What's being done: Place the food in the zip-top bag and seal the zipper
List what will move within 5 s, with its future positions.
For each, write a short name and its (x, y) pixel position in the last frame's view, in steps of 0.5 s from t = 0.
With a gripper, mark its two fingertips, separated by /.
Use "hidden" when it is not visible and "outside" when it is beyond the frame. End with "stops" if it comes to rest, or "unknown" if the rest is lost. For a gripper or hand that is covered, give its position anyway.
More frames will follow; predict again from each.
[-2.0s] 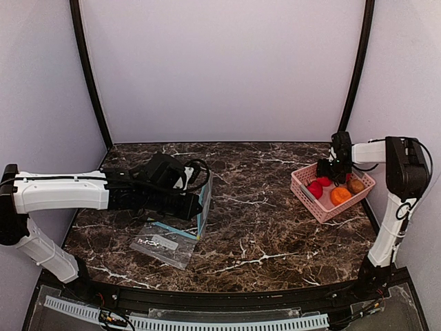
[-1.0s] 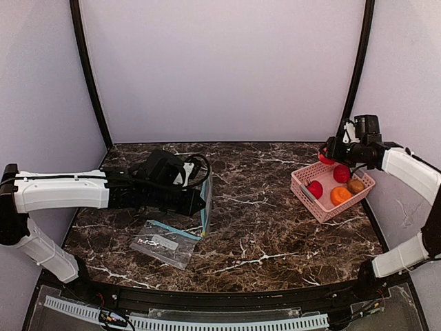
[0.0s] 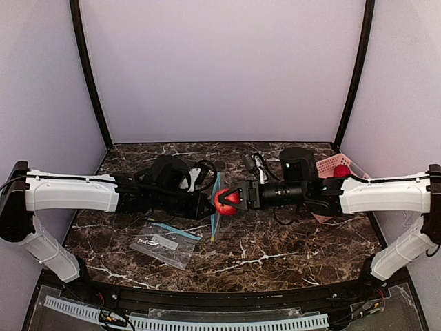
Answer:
clear zip-top bag with blue zipper: (217, 206) (213, 206) (211, 207) (214, 207) (223, 203) (217, 204) (215, 206) (216, 206) (219, 206) (218, 210) (215, 215)
bright red apple: (227, 201) (222, 200) (221, 202) (230, 203) (245, 198) (288, 179) (318, 194) (328, 203) stops
right gripper: (218, 200)/(223, 191) (213, 199)/(218, 190) (212, 199)/(217, 192) (220, 200)/(225, 194) (236, 196)/(240, 190) (281, 175)/(283, 169) (315, 191)/(310, 184) (313, 173)/(308, 166) (253, 196)/(252, 189) (227, 208)/(227, 200) (217, 210)/(217, 201)

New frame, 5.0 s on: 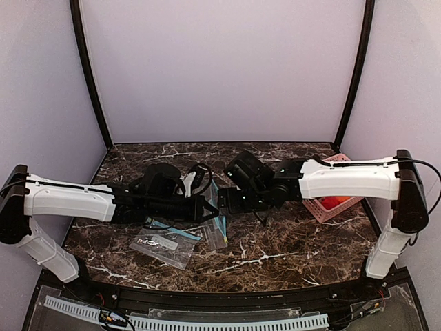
clear zip-top bag with blue zipper: (215, 216) (217, 214) (223, 211) (239, 211) (239, 214) (236, 217) (237, 218) (236, 222) (231, 216) (224, 212) (217, 213)
left gripper: (218, 213)/(218, 211) (213, 212)/(213, 210) (206, 212)/(206, 209) (213, 203)/(214, 199) (225, 199)/(224, 187) (227, 192)/(227, 183) (226, 189)/(225, 185) (225, 191)/(225, 189) (218, 192)/(217, 189) (211, 190)/(211, 188) (203, 192)/(203, 190)
right gripper: (216, 210)/(216, 201) (226, 221)/(224, 214) (236, 214)/(234, 210) (238, 216)/(237, 211) (237, 218)/(235, 214) (236, 220)/(234, 216) (239, 221)/(237, 217) (238, 225)/(235, 221) (238, 222)/(235, 218) (235, 225)/(232, 220) (229, 231)/(226, 225)

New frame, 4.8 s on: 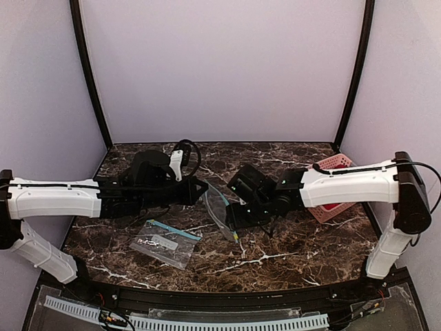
clear zip-top bag with blue zipper: (220, 212) (215, 214) (221, 212) (228, 215) (229, 217) (228, 216) (224, 214) (221, 214) (206, 214) stops
left gripper: (208, 188)/(208, 185) (197, 196)/(197, 194) (194, 200)/(195, 196) (208, 203)/(211, 198) (215, 206)/(219, 201) (213, 207)/(216, 203) (210, 203)/(212, 201) (206, 203)/(206, 201) (189, 205)/(190, 203) stops
right gripper: (231, 229)/(228, 223) (228, 232)/(225, 228) (235, 232)/(233, 228) (241, 234)/(239, 230) (243, 235)/(240, 231) (243, 235)/(240, 230) (241, 234)/(239, 230) (242, 233)/(239, 228) (268, 213)/(260, 203) (322, 197)/(315, 190) (337, 197)/(325, 193)

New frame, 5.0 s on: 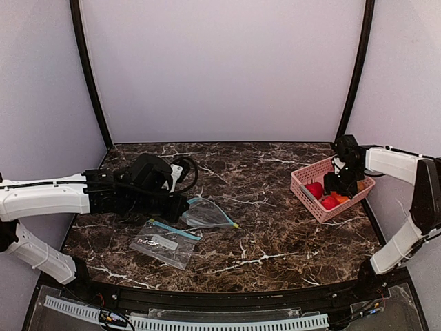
clear zip-top bag with blue zipper: (206, 214) (207, 217) (207, 218) (207, 218) (211, 218) (218, 219) (225, 220) (229, 222) (231, 224) stops
bright red apple: (329, 203) (329, 203) (329, 204) (329, 205) (318, 203) (299, 198) (275, 197) (231, 213) (227, 216) (228, 227) (229, 228)
left gripper: (188, 207)/(189, 205) (189, 209)/(190, 207) (190, 210)/(191, 208) (190, 210)/(191, 208) (194, 211)/(195, 209) (201, 211)/(201, 209) (207, 212)/(207, 210) (210, 213)/(210, 211) (212, 213)/(212, 211) stops
right gripper: (338, 197)/(326, 193) (337, 202)/(322, 198) (335, 205)/(318, 200) (334, 205)/(318, 201) (318, 200)/(308, 196) (292, 192)/(291, 187) (261, 187)/(269, 183) (215, 205)/(223, 201) (213, 208)/(216, 201) (223, 223)/(216, 211) (225, 231)/(216, 217)

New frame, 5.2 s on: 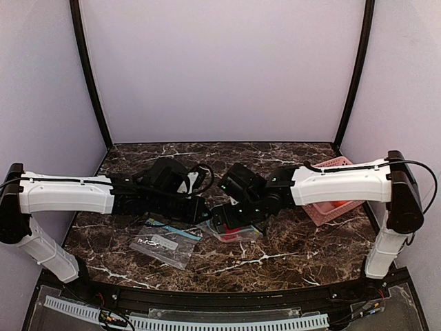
clear zip-top bag with blue zipper: (231, 226) (227, 223) (223, 221) (224, 220) (225, 219) (226, 218) (228, 218) (229, 219) (229, 220) (228, 220) (222, 217)
bright red apple: (229, 228) (228, 226) (227, 225) (226, 225) hidden hidden (236, 223) (242, 223) (242, 224) (238, 224) (231, 222)
left gripper: (212, 217)/(212, 214) (210, 213)/(210, 211) (208, 211)/(208, 209) (208, 211)/(208, 209) (209, 212)/(209, 210) (211, 214)/(211, 212) (213, 215)/(213, 213) (212, 215)/(212, 213) (211, 216)/(211, 213) (209, 215)/(209, 213) (203, 212)/(203, 210)
right gripper: (220, 232)/(212, 217) (225, 234)/(218, 220) (228, 234)/(222, 221) (223, 231)/(216, 217) (223, 232)/(216, 217) (223, 229)/(217, 215) (226, 226)/(221, 212) (233, 227)/(227, 213) (233, 225)/(228, 211) (233, 215)/(226, 204) (265, 201)/(258, 192)

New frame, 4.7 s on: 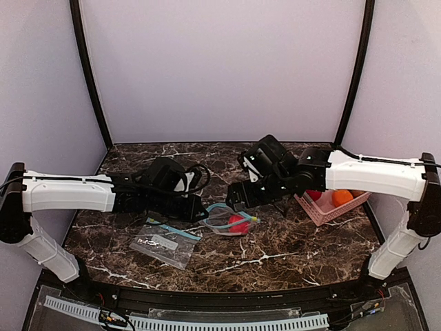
clear zip-top bag with blue zipper: (227, 220) (217, 214) (215, 214) (215, 214) (215, 214) (215, 214) (213, 214) (212, 215) (211, 217) (210, 219) (209, 220)
bright red apple: (238, 225) (225, 220) (224, 219) (224, 219) (224, 219) (224, 219) (222, 219) (222, 220) stops
dark red apple: (312, 192) (312, 192) (312, 192) (312, 192) (312, 192) (313, 192) (319, 176) (269, 189) (221, 204) (205, 213) (206, 219)
left gripper: (208, 215)/(208, 213) (198, 210)/(198, 208) (195, 209)/(195, 207) (194, 210)/(194, 208) (194, 210)/(194, 208) (194, 210)/(194, 208) (193, 209)/(193, 207) (192, 211)/(192, 209) (191, 213)/(191, 211) stops
right gripper: (236, 210)/(228, 201) (291, 193)/(284, 184) (325, 183)/(317, 177) (321, 183)/(310, 180) (319, 191)/(304, 185) (318, 192)/(304, 186) (321, 175)/(311, 171) (269, 189)/(261, 183) (221, 206)/(212, 198) (205, 215)/(193, 206) (207, 217)/(194, 207)

